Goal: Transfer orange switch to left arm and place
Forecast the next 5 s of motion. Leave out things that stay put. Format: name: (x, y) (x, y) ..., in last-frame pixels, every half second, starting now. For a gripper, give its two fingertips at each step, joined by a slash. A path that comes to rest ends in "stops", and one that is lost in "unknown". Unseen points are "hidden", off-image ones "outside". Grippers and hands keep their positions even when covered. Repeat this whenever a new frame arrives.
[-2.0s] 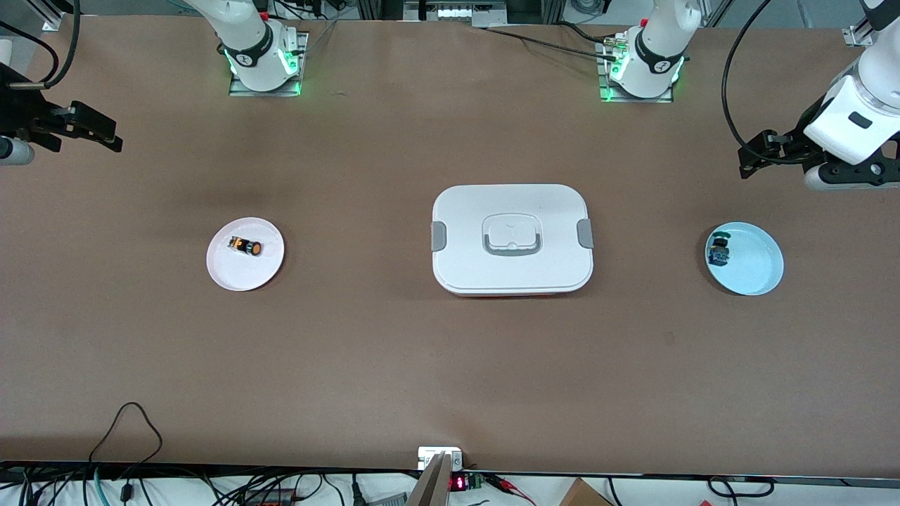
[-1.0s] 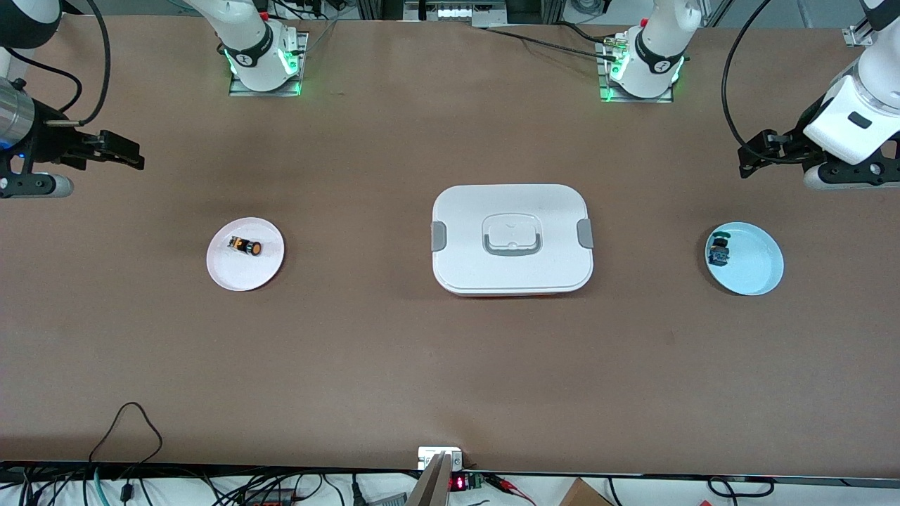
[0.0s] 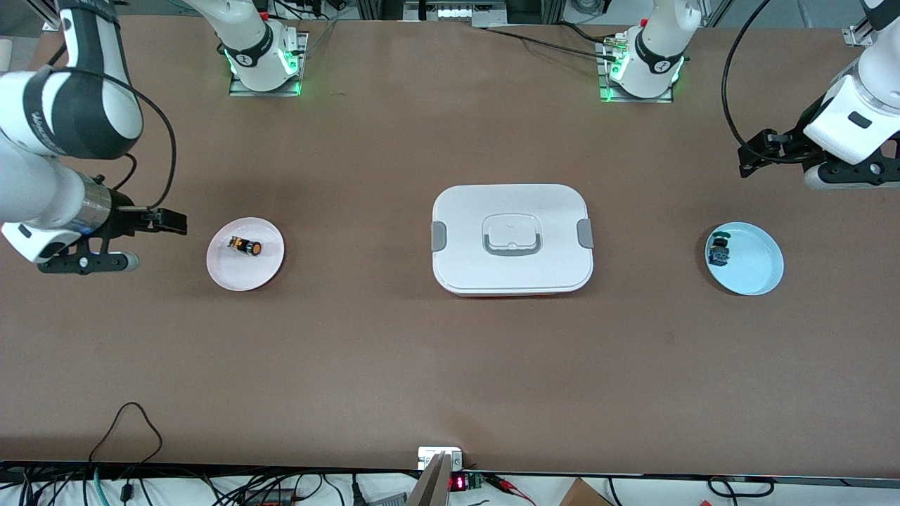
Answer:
robot's right gripper: (135, 231)/(183, 230) (172, 242)/(213, 242) (194, 236)/(231, 241) (205, 234)/(239, 243) (213, 237)/(245, 248) (221, 240)/(253, 250) (224, 242)/(256, 252) (225, 242)/(257, 252) (227, 241)/(258, 250) (229, 241)/(259, 251) (234, 242)/(257, 250)

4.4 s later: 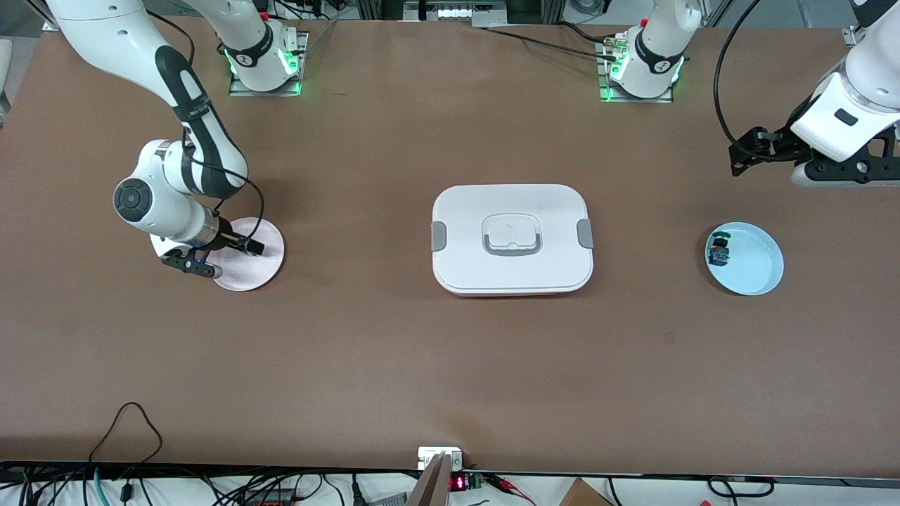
orange and black switch: (245, 246) (245, 246) hidden hidden hidden hidden (298, 214) (353, 184) (400, 163) (440, 155) (463, 153)
robot's left gripper: (735, 171)/(793, 171) (735, 171)/(793, 171) (735, 171)/(793, 171) (736, 171)/(794, 170) (736, 171)/(794, 170) (718, 165)/(772, 167) (692, 150)/(734, 156) (665, 109)/(694, 121) (627, 114)/(636, 135) (541, 132)/(541, 154) (498, 138)/(498, 154)
robot's right gripper: (228, 241)/(258, 251) (231, 242)/(258, 251) (238, 244)/(262, 248) (239, 243)/(264, 245) (225, 249)/(252, 246) (238, 245)/(268, 234) (276, 234)/(301, 211) (358, 201)/(364, 163) (411, 173)/(406, 131) (454, 176)/(451, 131) (467, 173)/(464, 128)

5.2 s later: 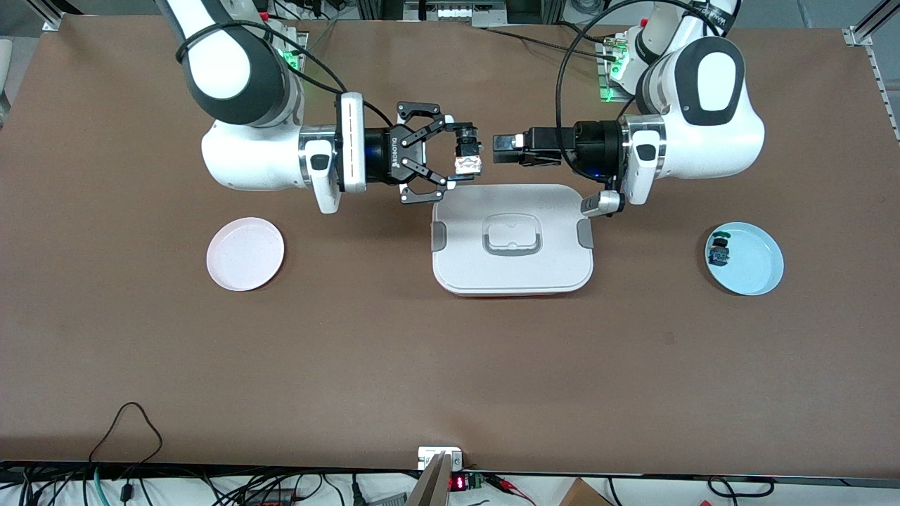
orange and black switch: (467, 153) (480, 146) (482, 145) (484, 144) (489, 144) (518, 152) (575, 165) (643, 200) hidden hidden hidden
robot's left gripper: (495, 144)/(495, 156) (487, 144)/(487, 155) (479, 147)/(480, 153) (478, 148)/(479, 153) (481, 149)/(481, 154) (499, 156)/(504, 163) (564, 162)/(573, 172) (637, 197)/(649, 208) (721, 236)/(729, 250) (749, 257)/(753, 271) (760, 267)/(761, 281)
robot's right gripper: (473, 174)/(472, 129) (487, 167)/(485, 123) (490, 166)/(488, 121) (490, 166)/(488, 121) (484, 173)/(482, 113) (473, 177)/(472, 117) (426, 182)/(423, 122) (374, 201)/(372, 143) (343, 198)/(345, 148) (330, 188)/(343, 160) (270, 191)/(303, 181)

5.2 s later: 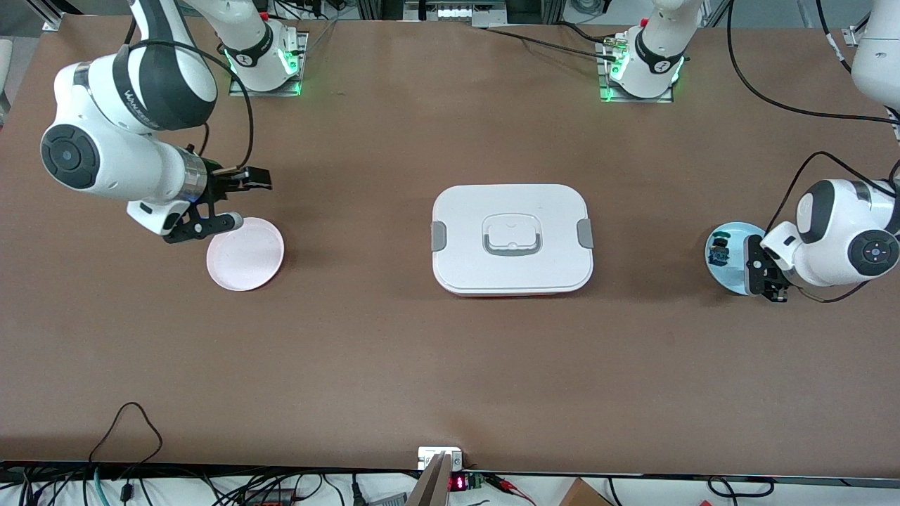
robot's left gripper: (755, 268)/(755, 281) (746, 268)/(747, 281) (751, 258)/(753, 290) (762, 250)/(763, 289) (753, 225)/(773, 260) (708, 220)/(743, 241) (707, 231)/(754, 247) (741, 211)/(801, 213) (750, 196)/(808, 199) (749, 186)/(807, 188) (748, 185)/(806, 186)
robot's right gripper: (224, 195)/(264, 185) (146, 199)/(196, 195) (104, 189)/(156, 193) (104, 201)/(157, 202) (107, 201)/(160, 201) (106, 189)/(158, 189) (98, 187)/(152, 186) (91, 183)/(145, 179) stops

